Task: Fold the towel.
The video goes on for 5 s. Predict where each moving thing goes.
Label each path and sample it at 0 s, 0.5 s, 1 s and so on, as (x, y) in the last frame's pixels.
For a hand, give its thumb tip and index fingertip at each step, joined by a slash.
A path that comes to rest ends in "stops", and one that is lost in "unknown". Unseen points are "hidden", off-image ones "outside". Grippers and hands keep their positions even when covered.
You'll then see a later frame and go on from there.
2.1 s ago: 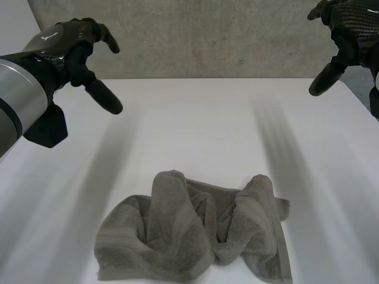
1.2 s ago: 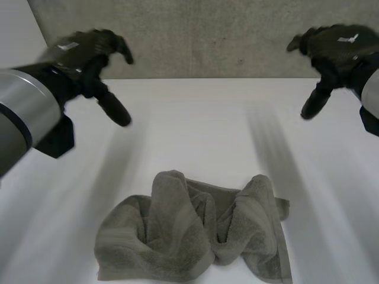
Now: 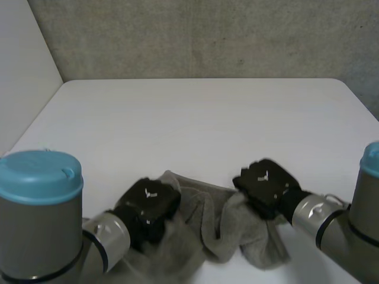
grey towel: (191, 228) (181, 142) (191, 185) (194, 185) (195, 186) (197, 187) (199, 188) (199, 188) (199, 189) stops
left robot hand: (155, 239)/(173, 215) (136, 125)/(140, 106) (142, 212)/(156, 178) (169, 198)/(188, 170) (182, 196)/(192, 179) (155, 212)/(164, 197) (138, 226)/(149, 195) (164, 218)/(174, 170) (186, 211)/(194, 169) (186, 214)/(191, 176) (193, 211)/(199, 177)
right robot hand: (268, 217)/(236, 185) (261, 129)/(245, 106) (295, 214)/(252, 175) (280, 199)/(263, 150) (283, 208)/(263, 159) (280, 199)/(264, 159) (275, 190)/(266, 162) (275, 191)/(268, 168) (275, 190)/(268, 171) (276, 189)/(269, 175) (276, 193)/(268, 177)

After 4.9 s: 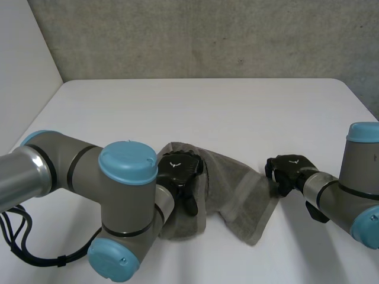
grey towel: (200, 191) (201, 192) (198, 169) (172, 118) (190, 92) (195, 45) (195, 90) (194, 135) (193, 144) stops
left robot hand: (194, 214)/(200, 175) (191, 201)/(196, 188) (151, 117)/(159, 104) (50, 27)/(64, 13) (86, 39)/(92, 31) (97, 26)/(100, 15) (119, 75)/(115, 53) (140, 124)/(129, 91) (118, 149)/(109, 121) (84, 168)/(81, 149) (84, 161)/(80, 151)
right robot hand: (276, 192)/(268, 177) (274, 193)/(267, 179) (277, 155)/(269, 144) (332, 40)/(324, 28) (292, 25)/(284, 14) (287, 41)/(278, 25) (280, 113)/(263, 81) (273, 184)/(247, 137) (273, 201)/(246, 152) (274, 205)/(248, 156) (274, 206)/(249, 157)

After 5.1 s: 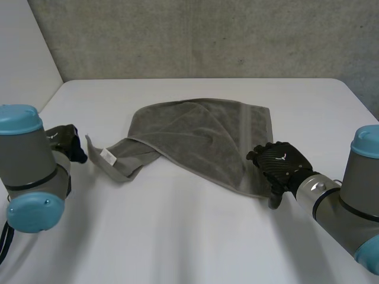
grey towel: (191, 144) (191, 144) (190, 144) (190, 145) (190, 145) (189, 145) (189, 143) (189, 143) (189, 143) (197, 140) (209, 136)
left robot hand: (84, 160)/(80, 151) (81, 139)/(75, 124) (91, 153)/(85, 142) (95, 165)/(90, 158) (90, 176)/(87, 169) (86, 174)/(84, 167) (86, 154)/(83, 147) (89, 149)/(85, 140) (91, 151)/(87, 142) (79, 103)/(81, 94) (59, 27)/(70, 18)
right robot hand: (274, 206)/(249, 157) (273, 210)/(248, 161) (272, 213)/(246, 164) (271, 215)/(245, 167) (270, 217)/(243, 169) (271, 211)/(246, 165) (275, 207)/(255, 171) (276, 206)/(260, 182) (276, 196)/(263, 181) (310, 119)/(298, 110) (362, 2)/(352, 0)

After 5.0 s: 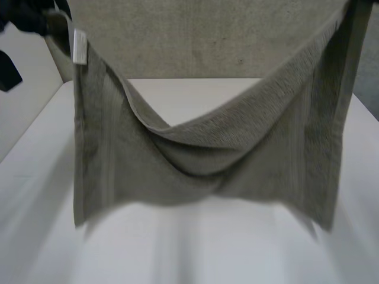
grey towel: (210, 136) (182, 138) (179, 158) (177, 157) (181, 163) stops
left robot hand: (59, 27)/(70, 18) outside (83, 101)/(86, 91) (82, 48)/(87, 39) (92, 100)/(85, 63) (79, 147)/(78, 105) (100, 156)/(100, 119) (121, 160)/(120, 128) (130, 148)/(128, 116) (137, 139)/(137, 111) (127, 133)/(128, 116)
right robot hand: (362, 2)/(352, 0) outside (268, 185)/(243, 141) (264, 216)/(236, 168) (255, 232)/(224, 187) (256, 234)/(232, 202) (255, 240)/(231, 206) (255, 245)/(229, 208) stops

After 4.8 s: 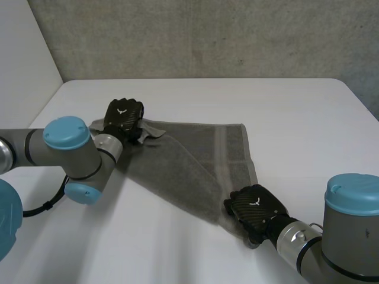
grey towel: (184, 165) (181, 164) (179, 163) (179, 162) (170, 154) (154, 139) (183, 173) (200, 194) (200, 197) stops
left robot hand: (140, 135)/(142, 117) (105, 130)/(104, 114) (98, 141)/(96, 126) (94, 147)/(93, 133) (75, 104)/(74, 87) (44, 31)/(41, 9) (76, 103)/(68, 79) (91, 177)/(92, 143) (87, 235)/(106, 191) (87, 254)/(108, 218) (89, 256)/(107, 225)
right robot hand: (253, 245)/(229, 212) (252, 242)/(229, 209) (254, 235)/(234, 208) (254, 234)/(235, 210) (283, 159)/(267, 138) (333, 31)/(321, 15) (298, 92)/(287, 76) (277, 136)/(266, 120) (278, 152)/(266, 134) (278, 158)/(265, 139) (277, 160)/(264, 141)

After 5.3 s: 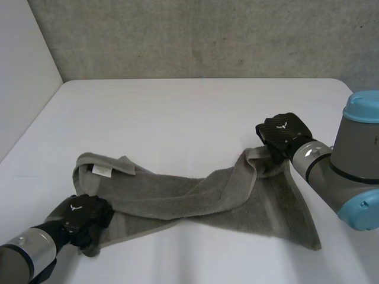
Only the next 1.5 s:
left robot hand: (93, 254)/(107, 225) (93, 246)/(105, 223) (93, 235)/(103, 218) (92, 225)/(102, 211)

